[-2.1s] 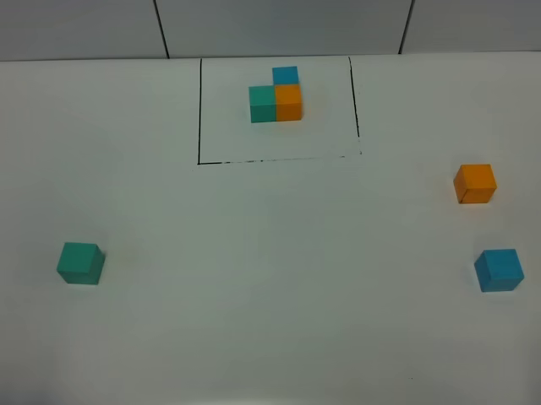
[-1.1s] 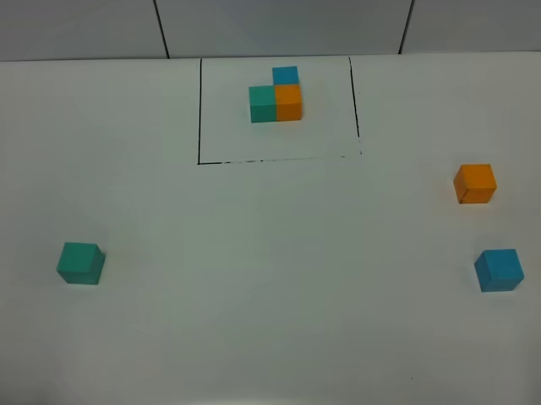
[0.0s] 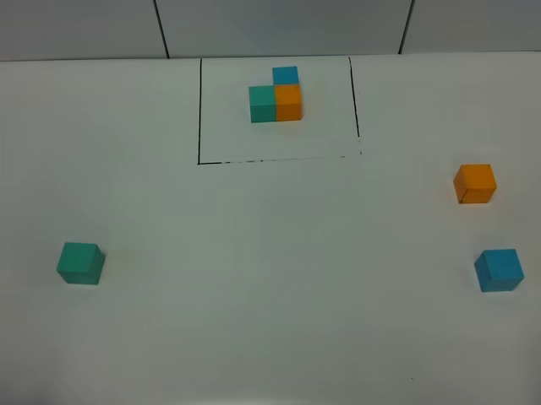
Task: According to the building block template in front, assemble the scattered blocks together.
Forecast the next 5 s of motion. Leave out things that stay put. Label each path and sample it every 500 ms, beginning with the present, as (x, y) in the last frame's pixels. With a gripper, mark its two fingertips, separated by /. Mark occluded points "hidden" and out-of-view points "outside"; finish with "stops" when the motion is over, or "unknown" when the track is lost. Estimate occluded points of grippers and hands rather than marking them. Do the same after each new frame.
left gripper: outside outside outside outside (39, 255)/(17, 263) (81, 269)/(57, 268) (90, 271)/(57, 268) (97, 273)/(54, 269) (101, 279)/(52, 274) (92, 280)/(54, 275) (123, 269)/(107, 253)

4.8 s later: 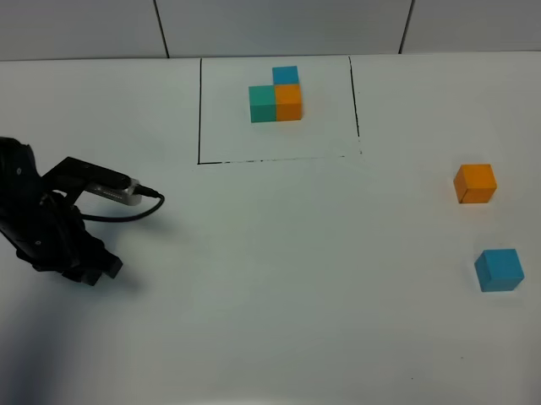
green cube: hidden (175, 237) (257, 240) (281, 241) (286, 242) stops
left gripper: (93, 279)/(65, 271) (169, 253)/(171, 226) (256, 254)/(257, 228) (280, 255)/(280, 229) (285, 257)/(285, 231) (286, 258)/(286, 232) (286, 263)/(286, 230) (284, 263)/(284, 228) (213, 199)/(209, 174) (114, 140)/(112, 124) (14, 122)/(25, 110)

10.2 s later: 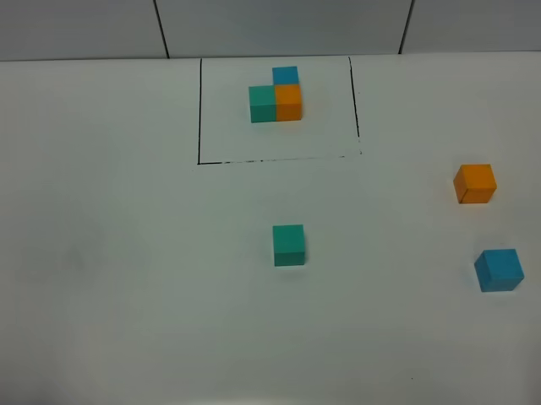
orange cube: (475, 183) (475, 183) (475, 183) (475, 183) (475, 183) (475, 183) (475, 183) (475, 183) (475, 183) (476, 183) (473, 199)
right gripper: outside outside (531, 287)/(539, 289) (506, 283)/(539, 281) (502, 267)/(539, 265) (485, 231)/(539, 226) (471, 205)/(538, 197) (462, 191)/(530, 181) (455, 181)/(521, 169) (456, 190)/(501, 185) (462, 209)/(487, 189)

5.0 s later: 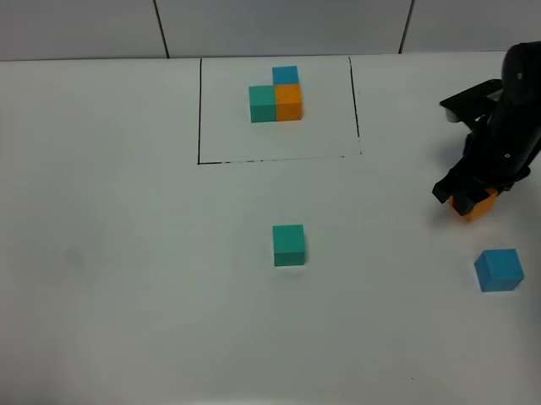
orange cube: (473, 200) (422, 214) (371, 228) (330, 240) (328, 243) (326, 246) (326, 246) (326, 246) (326, 246) (326, 246) (322, 246)
right gripper: (462, 210)/(486, 189) (416, 226)/(431, 203) (369, 242)/(376, 217) (332, 255)/(332, 228) (329, 258)/(329, 231) (328, 263)/(328, 235) (328, 263)/(328, 235) (328, 263)/(328, 235) (328, 263)/(328, 235) (327, 263)/(327, 235) (323, 264)/(323, 235)

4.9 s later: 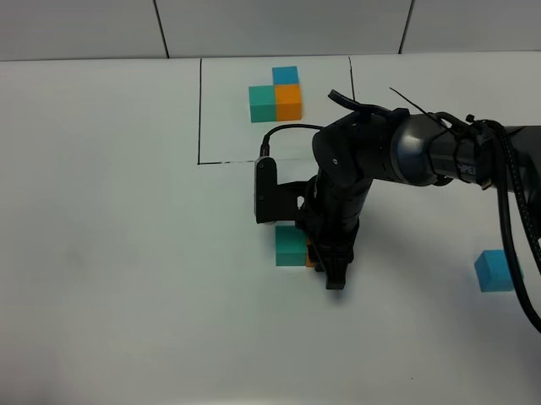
blue cube: (499, 270) (499, 270) (499, 270) (499, 270) (499, 270) (500, 270) (504, 270) (473, 228) (398, 192) (324, 193) (327, 204)
right gripper: (323, 264)/(323, 235) (321, 264)/(321, 235) (330, 262)/(329, 232) (364, 252)/(363, 223) (433, 245)/(465, 227) (482, 245)/(538, 237) (484, 259)/(531, 253) (452, 223)/(494, 217) (377, 186)/(418, 180) (305, 186)/(343, 181) (309, 198)/(347, 193)

